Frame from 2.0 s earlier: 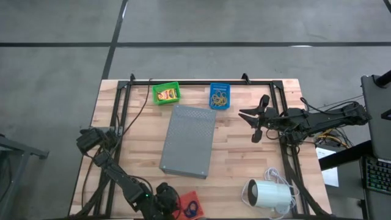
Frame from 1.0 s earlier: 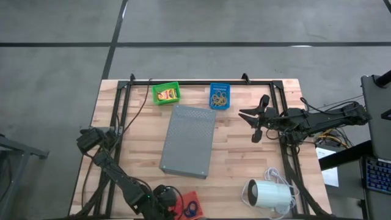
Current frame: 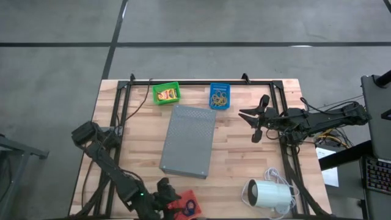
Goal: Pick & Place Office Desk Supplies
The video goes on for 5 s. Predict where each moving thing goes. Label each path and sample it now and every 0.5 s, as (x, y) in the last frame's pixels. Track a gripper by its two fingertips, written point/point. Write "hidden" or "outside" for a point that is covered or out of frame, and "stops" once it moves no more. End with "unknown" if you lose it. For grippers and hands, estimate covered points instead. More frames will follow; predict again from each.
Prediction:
robot's left gripper: (181, 199)/(183, 210) (179, 202)/(179, 215) (178, 195)/(178, 207) (174, 188)/(176, 199) (172, 182)/(174, 193) (170, 173)/(173, 184) (171, 148)/(176, 157) (161, 131)/(167, 138) (154, 111)/(160, 117) (163, 93)/(170, 97) (165, 86)/(171, 91)

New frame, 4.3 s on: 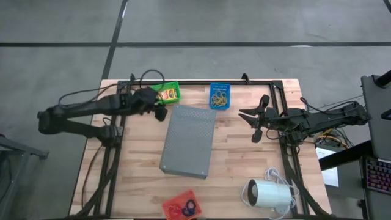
robot's left gripper: (159, 100)/(165, 105) (166, 91)/(172, 96) (162, 79)/(168, 84) (158, 76)/(164, 80) stops
robot's right gripper: (239, 114)/(239, 111) (239, 114)/(239, 111) (239, 114)/(239, 111) (239, 114)/(239, 111) (239, 111)/(240, 109) (247, 94)/(249, 93) (238, 91)/(241, 90) (230, 91)/(235, 90) (227, 94)/(233, 93) (225, 97)/(230, 96) (226, 97)/(230, 96)

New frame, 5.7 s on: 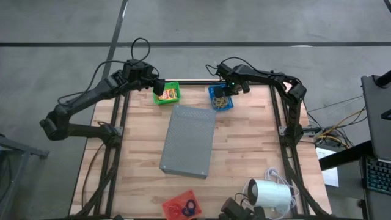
blue basket of rubber bands: (221, 98) (220, 98) (219, 98) (217, 100) (206, 106) (199, 113) (198, 118) stops
robot's right gripper: (228, 96)/(228, 96) (232, 87)/(232, 87) (229, 83)/(229, 83) (218, 89)/(218, 89) (206, 96)/(206, 96) (199, 104)/(199, 104) (197, 110)/(197, 110) (195, 111)/(195, 108) (196, 105)/(197, 99) (197, 95)/(199, 88) (198, 92)/(200, 85)

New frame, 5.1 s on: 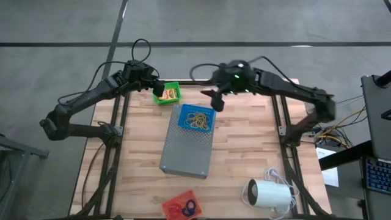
robot's left gripper: (158, 77)/(164, 82) (158, 77)/(164, 82) (158, 77)/(164, 82) (158, 77)/(164, 82) (158, 77)/(164, 82) (158, 77)/(164, 82) (158, 77)/(164, 82) (158, 77)/(164, 82) (154, 86)/(160, 90) (154, 95)/(160, 97) (150, 92)/(157, 92)
robot's right gripper: (201, 92)/(203, 85) (230, 99)/(232, 93) (245, 102)/(248, 95) (242, 108)/(244, 102) (240, 116)/(242, 109) (240, 120)/(242, 114) stops

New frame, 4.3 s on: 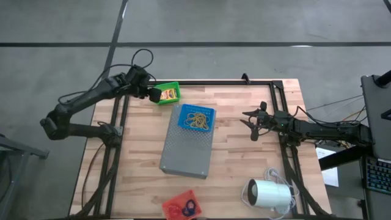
green basket with crayon box: (166, 93) (166, 93) (166, 93) (166, 93) (166, 93) (167, 94) (164, 87) (156, 91) (152, 109) (154, 129) (165, 149)
robot's left gripper: (151, 92)/(158, 95) (154, 96)/(161, 98) (147, 91)/(154, 91) (150, 97)/(158, 97) (152, 98)/(156, 98) (155, 98)/(155, 98) (152, 88)/(152, 88) (142, 93)/(143, 93) (137, 111)/(138, 111) (139, 127)/(139, 127) (149, 145)/(149, 145)

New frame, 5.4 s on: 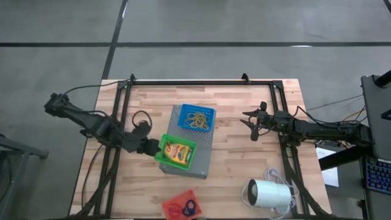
green basket with crayon box: (175, 152) (184, 150) (187, 143) (190, 135) stops
robot's left gripper: (160, 149)/(160, 149) (169, 148)/(169, 148) (172, 142)/(173, 142) (174, 134)/(175, 134) (175, 132)/(176, 132) (172, 133)/(177, 133) (163, 130)/(167, 132) (157, 152)/(159, 159) (158, 173)/(159, 183) (155, 190)/(159, 196) (154, 211)/(160, 213)

